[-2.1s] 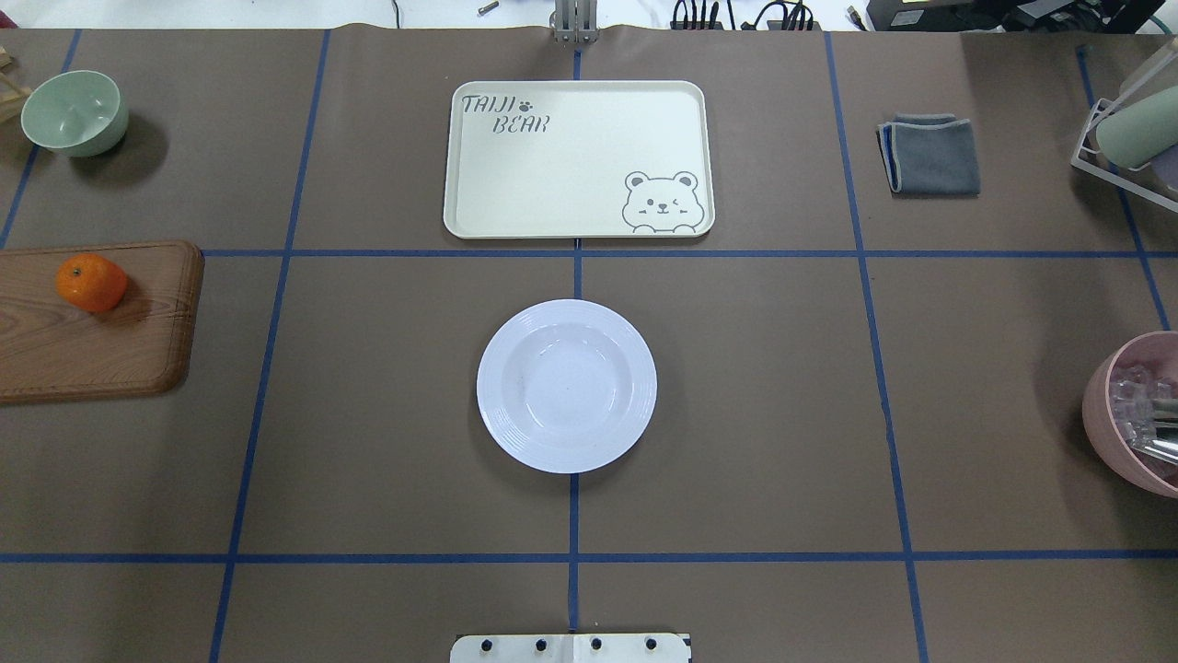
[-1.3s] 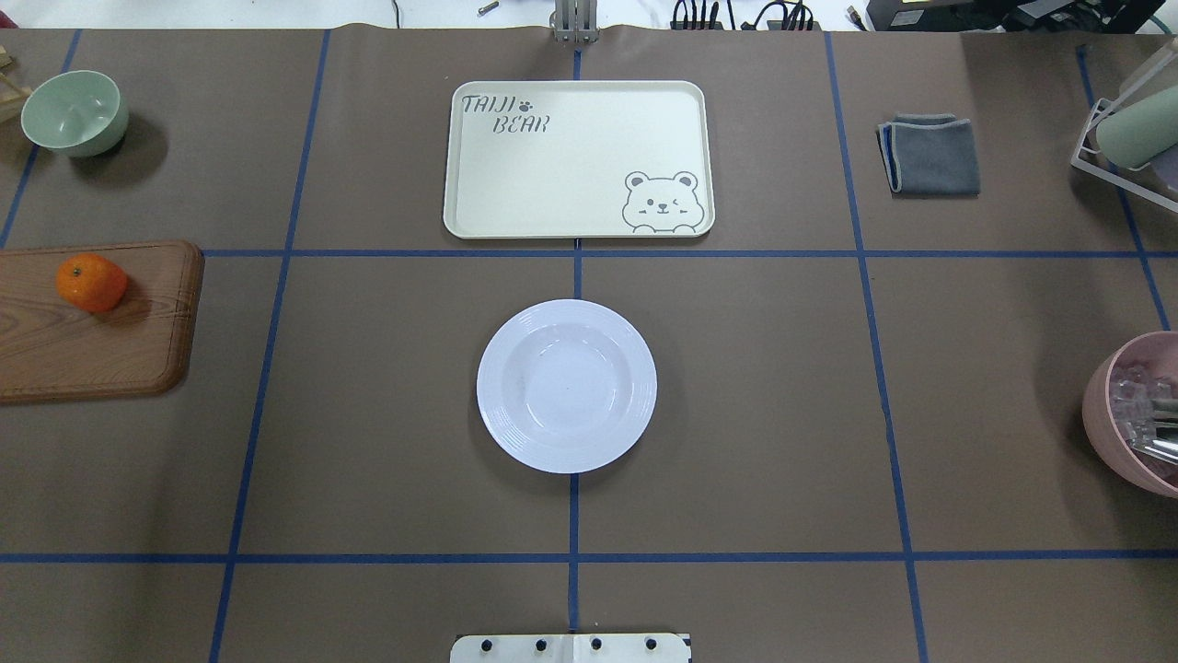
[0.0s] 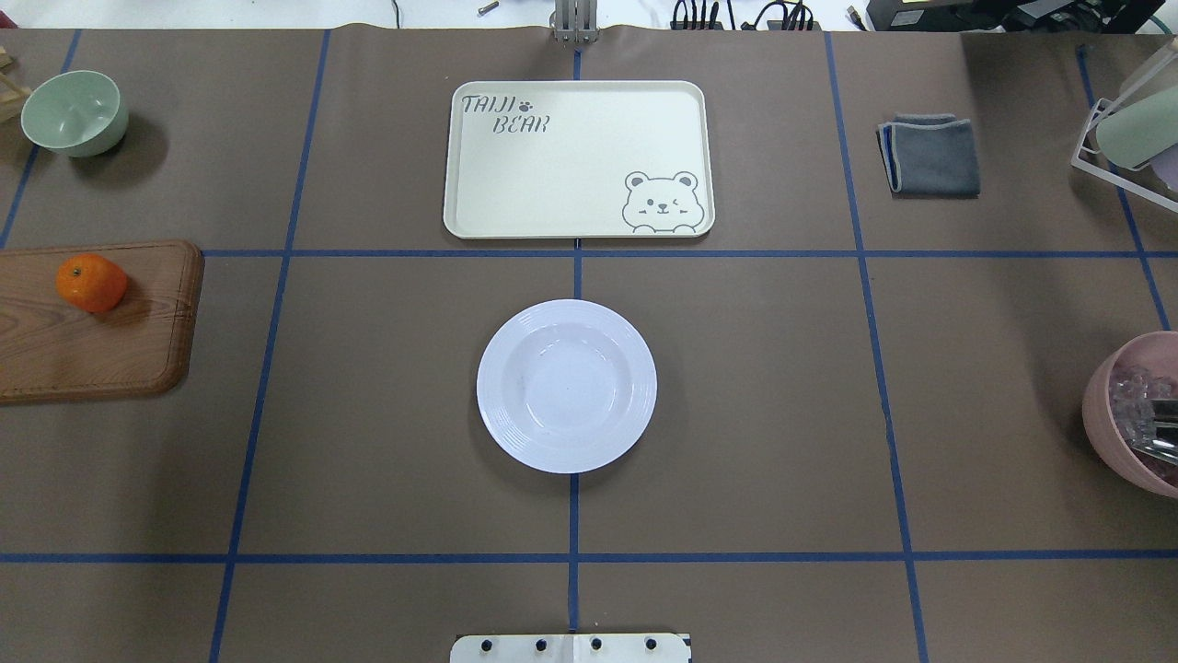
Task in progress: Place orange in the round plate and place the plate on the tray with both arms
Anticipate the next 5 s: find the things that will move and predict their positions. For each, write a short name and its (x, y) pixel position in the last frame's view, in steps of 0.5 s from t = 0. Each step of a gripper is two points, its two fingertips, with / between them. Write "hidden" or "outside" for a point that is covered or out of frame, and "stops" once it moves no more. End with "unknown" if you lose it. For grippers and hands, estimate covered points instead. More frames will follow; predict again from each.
orange: (92, 282) (92, 282) (92, 282) (92, 282) (98, 284) (112, 279) (140, 252) (250, 251) (423, 300) (533, 345) (574, 370)
robot's left gripper: outside outside (8, 241)/(75, 250) (51, 259)/(117, 269) (68, 270)/(132, 280) (90, 275)/(138, 284) (121, 243)/(172, 250) (216, 225)/(275, 224) (401, 297)/(460, 288) (512, 347)/(566, 336) (549, 370)/(600, 360)
robot's right gripper: outside (993, 170)/(1060, 160) (896, 215)/(965, 217) (891, 219)/(960, 222) (891, 220)/(960, 223) (890, 220)/(959, 223) (887, 219)/(956, 223) (863, 203)/(924, 226) (847, 194)/(899, 230) (856, 208)/(898, 247) (855, 214)/(896, 252)

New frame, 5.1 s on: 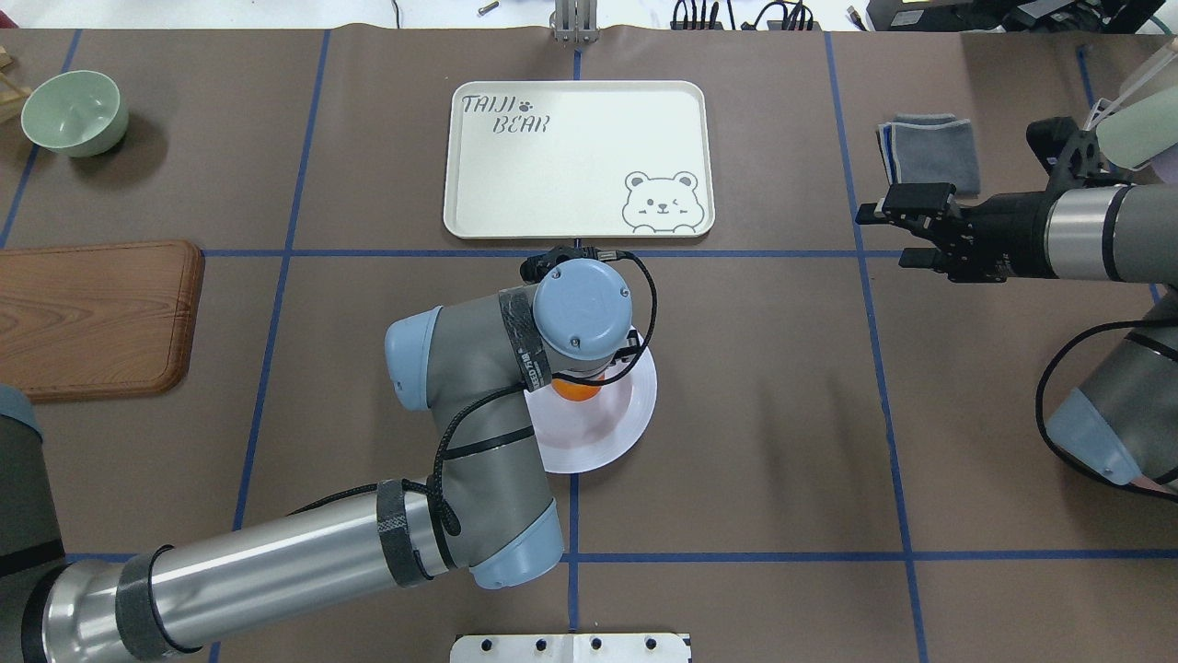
robot's left gripper: (548, 371)/(600, 361) (537, 370)/(606, 358) (409, 299)/(489, 296) (200, 210)/(283, 223) outside/(0, 181) outside outside stops
robot's right gripper: (855, 214)/(896, 253) (851, 218)/(892, 256) (835, 223)/(875, 264) (777, 274)/(813, 317) (740, 338)/(775, 377) (721, 392)/(753, 432) (661, 430)/(695, 469) (635, 446)/(667, 477) (609, 439)/(634, 463) (598, 415)/(620, 436) (597, 403)/(614, 420)

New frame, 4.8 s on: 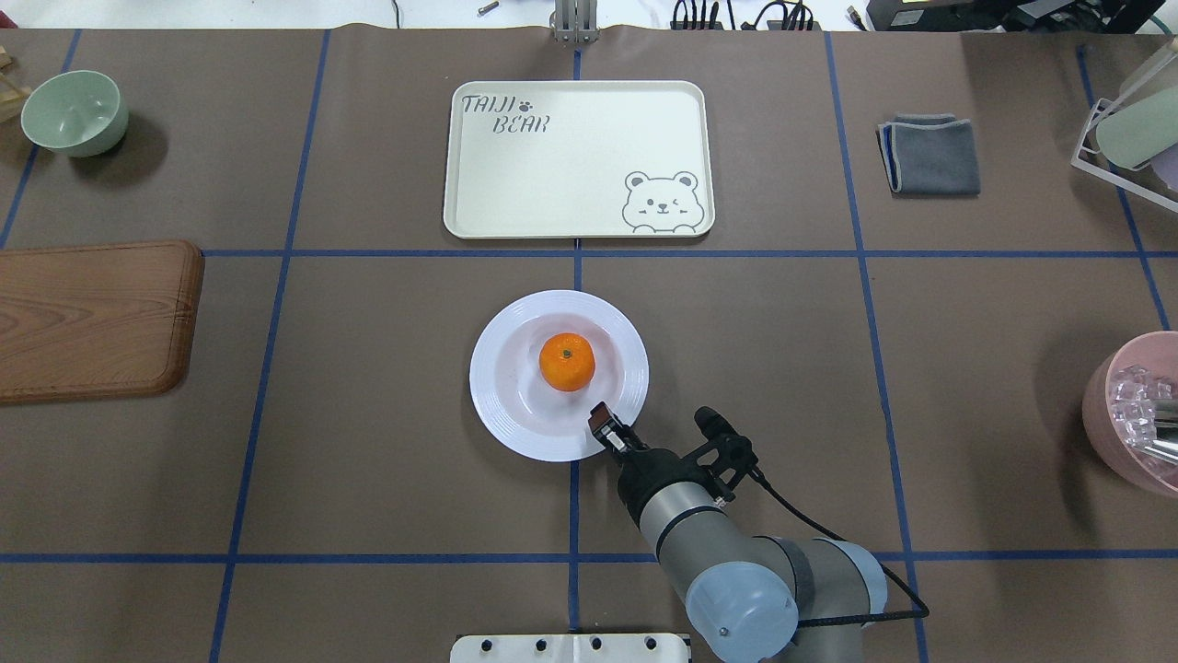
orange: (567, 361) (565, 359) (553, 351) (541, 333) (520, 304) (512, 257) (534, 190) (558, 116) (569, 109) (574, 110) (574, 117)
round white plate: (560, 376) (558, 374) (549, 366) (542, 351) (531, 328) (522, 282) (543, 211) (562, 131) (571, 123) (573, 126) (569, 133)
robot's right gripper: (598, 405)/(617, 423) (596, 401)/(614, 418) (595, 398)/(602, 406) (590, 382)/(594, 388) (579, 354)/(581, 357) (572, 313)/(573, 317) (586, 242)/(587, 245) (587, 161)/(587, 165) (599, 145)/(600, 149) (573, 164)/(584, 194) (586, 214)/(640, 249)

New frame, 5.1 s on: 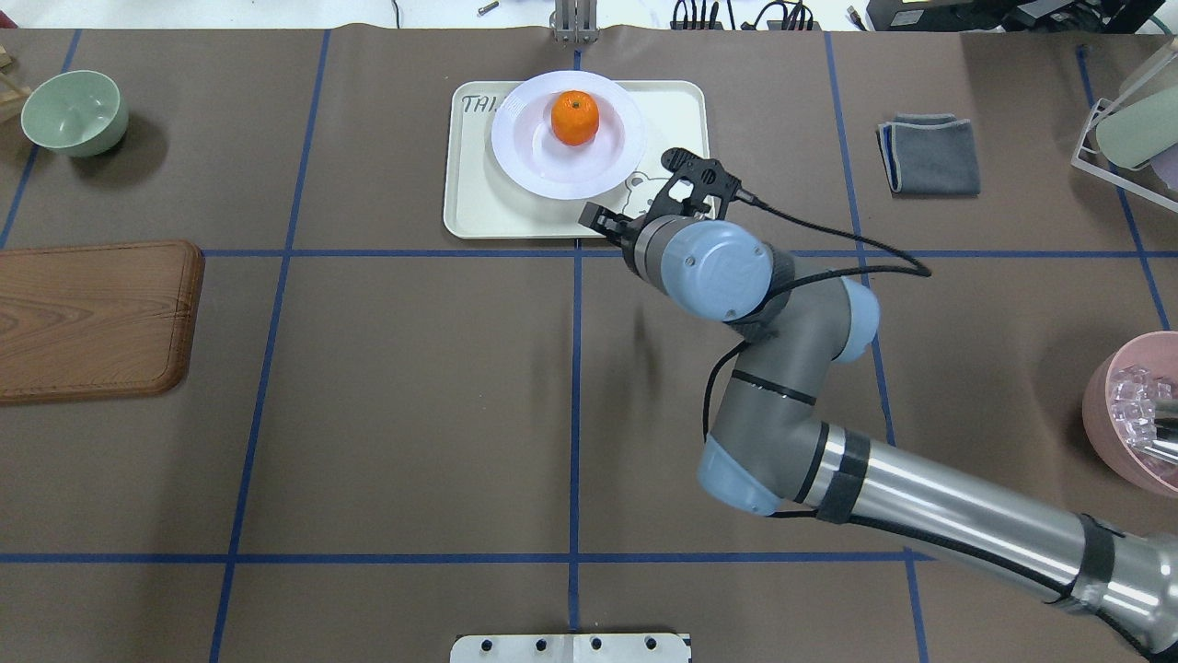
robot's right gripper: (598, 218)/(656, 248) (734, 192)/(806, 191) (971, 134)/(1044, 119) outside outside outside outside outside stops

